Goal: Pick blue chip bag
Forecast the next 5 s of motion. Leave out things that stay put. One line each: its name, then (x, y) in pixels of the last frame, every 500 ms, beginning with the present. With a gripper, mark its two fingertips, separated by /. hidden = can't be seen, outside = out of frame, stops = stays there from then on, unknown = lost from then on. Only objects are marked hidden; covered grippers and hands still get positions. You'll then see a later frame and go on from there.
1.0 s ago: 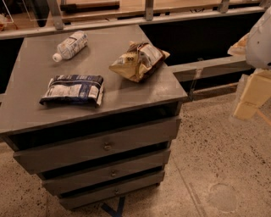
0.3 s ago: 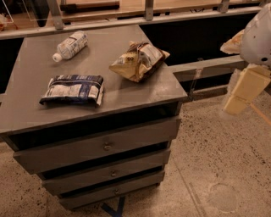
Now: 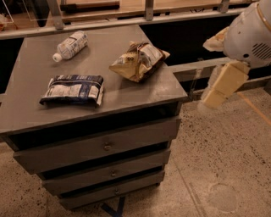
blue chip bag: (73, 90) (73, 90) (73, 90) (73, 90) (73, 90) (73, 90) (73, 90) (73, 90) (73, 90) (71, 91) (68, 92)
robot gripper with yellow fingers: (202, 108)/(205, 45) (175, 103)/(182, 42) (158, 103)/(170, 42) (142, 111)/(158, 53) (119, 120)/(140, 67) (104, 118)/(131, 67) (88, 116)/(122, 68) (77, 114)/(112, 70) (69, 114)/(103, 72) (65, 113)/(96, 74) (68, 109)/(92, 78)

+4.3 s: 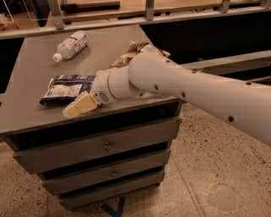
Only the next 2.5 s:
blue chip bag: (73, 90) (69, 91) (65, 93) (62, 92) (60, 88) (57, 75)
robot gripper with yellow fingers: (65, 114)/(97, 73) (67, 110)/(93, 77) (69, 107)/(89, 80) (71, 102)/(85, 83) (72, 94)/(80, 86) (71, 80)/(79, 73)

